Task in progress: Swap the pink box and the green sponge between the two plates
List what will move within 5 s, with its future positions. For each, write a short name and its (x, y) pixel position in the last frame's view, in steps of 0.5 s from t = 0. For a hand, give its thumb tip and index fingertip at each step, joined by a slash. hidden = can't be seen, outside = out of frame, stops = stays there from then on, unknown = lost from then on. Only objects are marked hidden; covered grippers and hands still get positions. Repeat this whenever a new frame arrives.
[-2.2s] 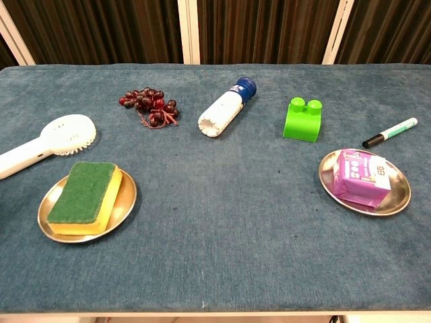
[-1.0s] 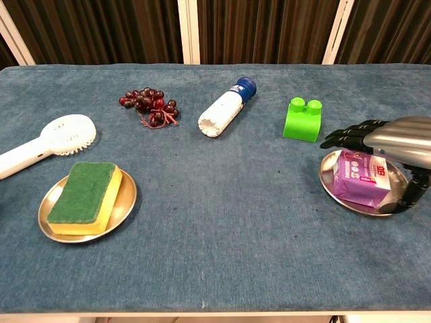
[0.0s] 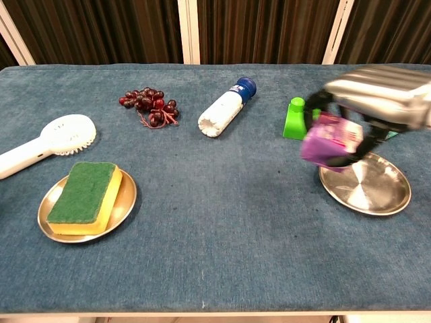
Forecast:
pink box: (332, 142) (240, 157) stops
green and yellow sponge: (85, 199) (85, 199) (85, 199) (85, 199) (83, 197) (85, 190) (143, 187) (231, 197) (253, 201) (249, 213) (249, 214)
left robot hand: outside outside outside (38, 232)/(91, 139) (90, 228)/(131, 152) (94, 216)/(124, 154) (157, 210)/(179, 155) (247, 222)/(271, 156) (271, 227)/(300, 146) (262, 244)/(300, 149) (258, 200)/(289, 107)
right robot hand: (327, 163)/(309, 130) (238, 175)/(220, 149) (306, 173)/(254, 96) (407, 161)/(354, 63) outside outside outside outside outside outside outside

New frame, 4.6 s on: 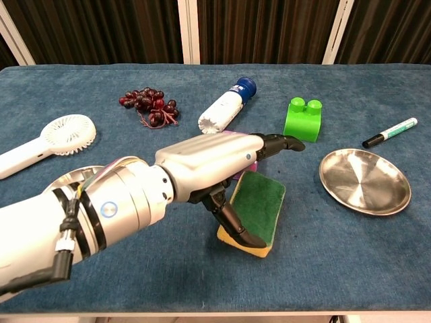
pink box: (237, 156) (237, 156) (237, 156) (237, 156) (231, 145) (164, 120) (83, 168) (90, 197) stops
green and yellow sponge: (252, 213) (248, 215) (248, 215) (248, 215) (248, 215) (248, 215) (248, 215) (248, 215) (248, 215) (248, 215) (290, 176)
left robot hand: (265, 245)/(304, 148) (257, 189)/(285, 97) (244, 181)/(267, 115) (235, 176)/(254, 129) (231, 163)/(246, 122) (166, 141)/(182, 94) (81, 187)/(105, 143) (69, 223)/(112, 141) (0, 172)/(40, 90) (0, 172)/(26, 88) (0, 170)/(12, 84)
right robot hand: outside outside outside outside outside outside outside (430, 182)/(372, 112) (309, 212)/(227, 153) (276, 228)/(213, 191) (310, 189)/(265, 154)

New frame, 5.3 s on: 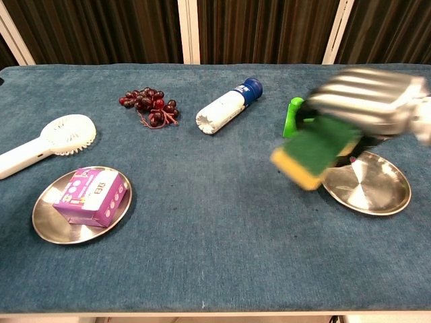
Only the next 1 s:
green and yellow sponge: (317, 151) (361, 168) (358, 176)
left robot hand: (0, 168)/(3, 81) (0, 172)/(7, 90) outside
right robot hand: (334, 164)/(300, 129) (390, 183)/(346, 136) (411, 197)/(350, 118)

